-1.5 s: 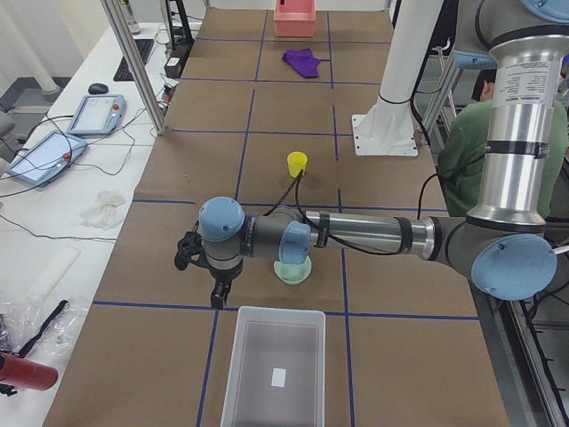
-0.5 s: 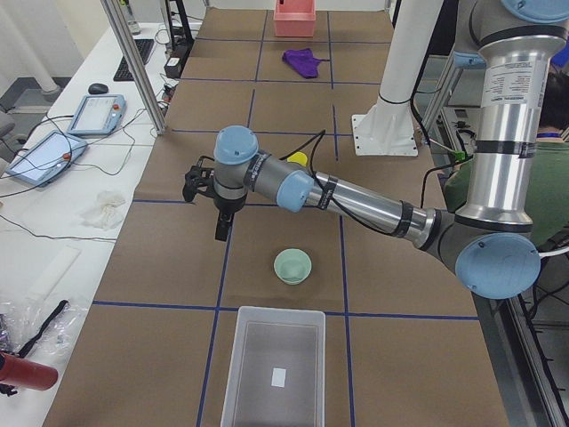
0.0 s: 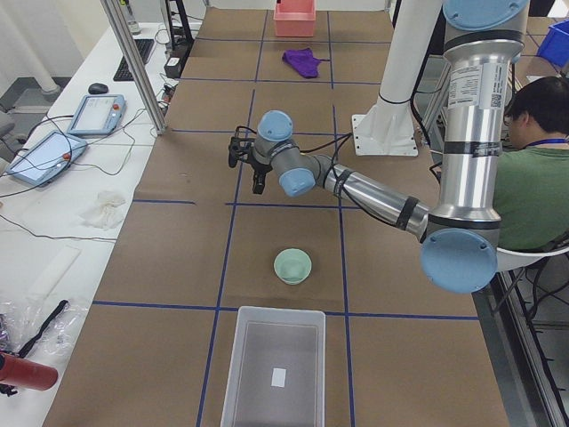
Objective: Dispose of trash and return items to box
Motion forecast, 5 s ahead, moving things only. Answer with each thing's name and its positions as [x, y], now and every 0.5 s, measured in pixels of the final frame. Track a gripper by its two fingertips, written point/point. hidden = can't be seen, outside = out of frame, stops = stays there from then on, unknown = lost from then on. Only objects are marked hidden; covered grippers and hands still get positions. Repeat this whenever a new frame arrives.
yellow cup: hidden hidden [297, 165] [297, 165] [297, 165] [293, 162] [282, 156] [270, 152] [255, 167] [240, 182] [226, 198]
robot's left gripper: [255, 190]/[258, 166] [285, 173]/[284, 152] [291, 171]/[289, 153] [296, 173]/[295, 156] [299, 175]/[298, 159] [298, 170]/[297, 168] [288, 160]/[288, 159] [272, 158]/[272, 157] [251, 161]/[252, 161] [234, 180]/[234, 180] [220, 203]/[221, 202]
robot's right gripper: [280, 5]/outside [280, 5]/outside [280, 5]/[280, 0] [280, 5]/[280, 0] [280, 5]/[280, 0] [280, 5]/outside [278, 9]/[279, 4] [276, 33]/[278, 27] [285, 52]/[287, 45] [292, 59]/[293, 51] [292, 60]/[293, 55]

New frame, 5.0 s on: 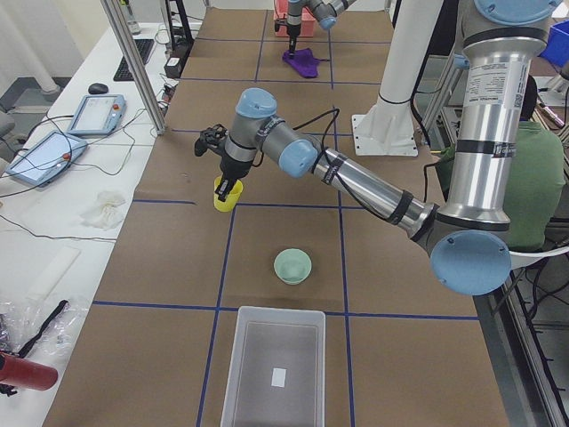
yellow cup: [227, 195] [224, 230] [221, 266] [230, 293] [250, 311] [269, 330] [279, 340] stops
purple cloth: [302, 62] [295, 56] [287, 50] [284, 41] [284, 30] [284, 18] [284, 11] [286, 9] [288, 7] [292, 6] [295, 5]
robot's left gripper: [222, 201]/[222, 200] [206, 232]/[207, 231] [202, 270]/[202, 269] [229, 305]/[230, 304] [262, 331]/[262, 330] [273, 351]/[273, 350] [275, 346]/[276, 345] [275, 348]/[275, 344] [258, 340]/[265, 318] [235, 294]/[246, 264] [234, 256]/[245, 228]
robot's right gripper: [292, 60]/[293, 54] [291, 55]/[291, 55] [285, 41]/[286, 41] [283, 24]/[283, 24] [282, 11]/[282, 11] outside outside outside outside outside outside

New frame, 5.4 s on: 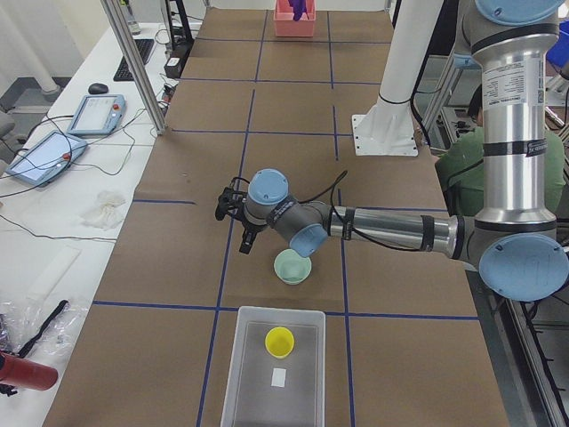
robot's left gripper: [244, 247]/[253, 221] [251, 246]/[259, 221] [257, 258]/[265, 233] [275, 279]/[281, 253] [286, 290]/[292, 264] [292, 291]/[297, 269] [293, 282]/[294, 277] [293, 267]/[294, 267] [283, 272]/[283, 271] [254, 301]/[254, 300] [248, 366]/[248, 365]
robot's right gripper: outside outside outside outside outside outside outside outside [273, 1]/outside [276, 3]/outside [277, 3]/outside

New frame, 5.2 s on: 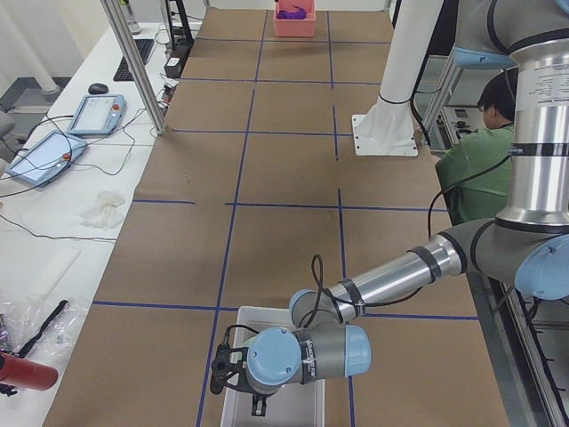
robot's left gripper: [258, 387]/[258, 386] [273, 405]/[273, 404] [274, 419]/[275, 401] [241, 404]/[249, 361] [203, 358]/[213, 318] [205, 327]/[218, 291] [230, 319]/[237, 285] [237, 310]/[246, 279] stops
robot's right gripper: [277, 3]/outside [277, 3]/outside [277, 3]/outside [278, 4]/outside [280, 4]/outside [281, 6]/outside [282, 10]/[282, 4] [285, 11]/[285, 6] stops

